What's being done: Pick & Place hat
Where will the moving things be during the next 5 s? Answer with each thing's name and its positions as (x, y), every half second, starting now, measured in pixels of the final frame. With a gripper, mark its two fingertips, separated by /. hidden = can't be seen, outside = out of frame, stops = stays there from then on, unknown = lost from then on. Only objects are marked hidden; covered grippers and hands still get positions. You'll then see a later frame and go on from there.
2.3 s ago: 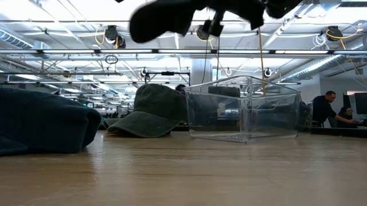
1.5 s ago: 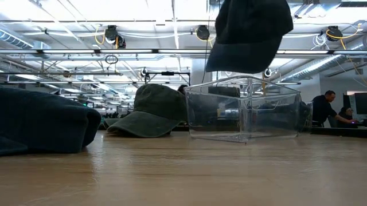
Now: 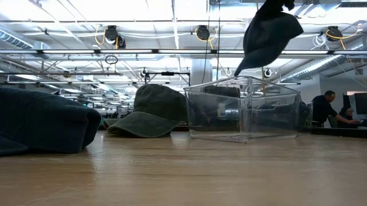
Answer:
navy baseball cap: (268, 39) (278, 52) (285, 64) (283, 73) (278, 77) (278, 81) (278, 86) (278, 90) (279, 94) (280, 97) (281, 99)
robot's right gripper: (257, 16)/(257, 16) (262, 25)/(262, 25) (265, 36)/(265, 36) (258, 42)/(258, 42) (258, 40)/(258, 40) (264, 47)/(264, 47) (268, 53)/(268, 53) (272, 61)/(272, 61) (271, 70)/(271, 70) (273, 77)/(273, 77) (274, 77)/(276, 74)

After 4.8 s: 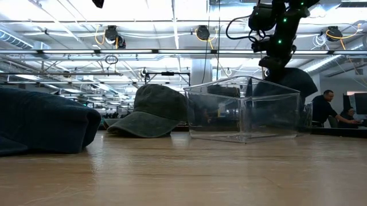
navy baseball cap: (281, 98) (282, 99) (282, 100) (282, 101) (282, 106) (282, 107) (281, 112) (282, 110) (282, 111) (281, 112) (280, 113)
robot's right gripper: (272, 78)/(274, 77) (273, 77)/(278, 70) (271, 63)/(276, 63) (297, 81)/(297, 81) (300, 101)/(300, 101) (286, 94)/(286, 94) (288, 118)/(288, 118) (283, 96)/(283, 96) (282, 94)/(282, 94) (282, 108)/(282, 108) (288, 121)/(288, 121)

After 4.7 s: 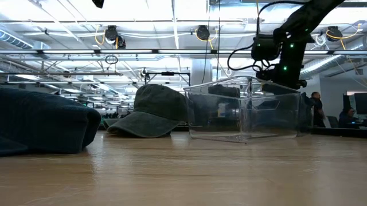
robot's left gripper: outside outside outside outside outside outside outside outside outside (66, 5)/outside (3, 60)/outside
robot's right gripper: (284, 117)/(284, 117) (288, 122)/(288, 122) (284, 108)/(284, 108) (280, 96)/(280, 96) (256, 67)/(256, 67) (249, 51)/(249, 51) (247, 16)/(247, 16) outside outside outside outside

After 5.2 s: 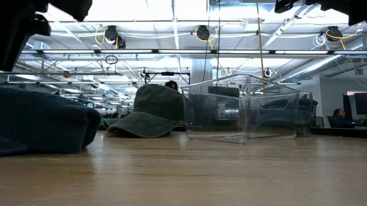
navy baseball cap: (41, 122) (41, 122) (40, 124) (83, 85) (125, 46) (167, 7) (172, 7) (175, 9) (178, 16) (209, 42) (254, 44)
robot's left gripper: outside (9, 91)/outside (3, 107)/outside (7, 101)/(6, 101) (109, 23)/(109, 23) outside outside outside (171, 5)/(171, 6) (173, 31)/(171, 32) (176, 32)/(175, 32)
robot's right gripper: outside outside outside outside outside (237, 7)/(233, 22) outside/(215, 13) outside/(205, 18) outside/(202, 9) (209, 14)/(209, 15) (240, 10)/(240, 10)

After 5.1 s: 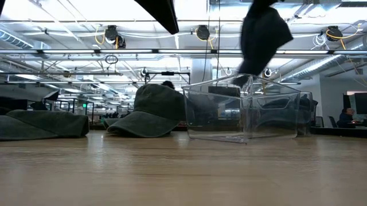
navy baseball cap: (263, 43) (274, 53) (262, 63) (283, 62) (285, 76) (290, 92) (294, 98) (295, 100) (293, 102) (290, 105) (291, 104)
robot's left gripper: (177, 33)/(175, 33) (178, 39)/(177, 39) (178, 41)/(177, 41) (178, 41)/(177, 41) (178, 41)/(178, 41) (178, 41)/(178, 42) (179, 42)/(179, 42) (180, 42)/(180, 42) (181, 42)/(181, 42) stops
robot's right gripper: (251, 17)/(251, 17) (260, 31)/(260, 31) (273, 44)/(273, 43) (280, 34)/(280, 34) (287, 48)/(286, 48) (296, 75)/(296, 75) (307, 101)/(307, 100) (302, 86)/(302, 80) (283, 71)/(285, 71) (288, 106)/(288, 106) (292, 117)/(292, 117)

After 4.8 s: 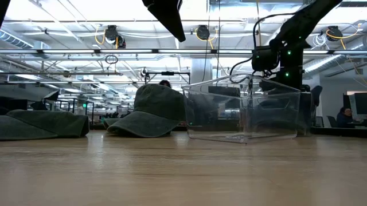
olive green cap: (40, 126) (40, 126) (40, 126) (40, 126) (40, 126) (40, 126) (40, 126) (40, 126) (41, 128) (44, 126) (50, 118)
robot's left gripper: (183, 41)/(183, 41) (183, 41)/(183, 41) (193, 26)/(193, 25) (174, 14)/(174, 12) outside (138, 14)/(137, 9) (69, 89)/(69, 87) (33, 106)/(37, 108) (31, 126)/(34, 131) (33, 129)/(33, 130) (58, 100)/(58, 100)
robot's right gripper: (295, 123)/(295, 123) (287, 96)/(287, 96) (265, 45)/(265, 45) outside (240, 8)/(240, 8) outside outside outside outside outside outside

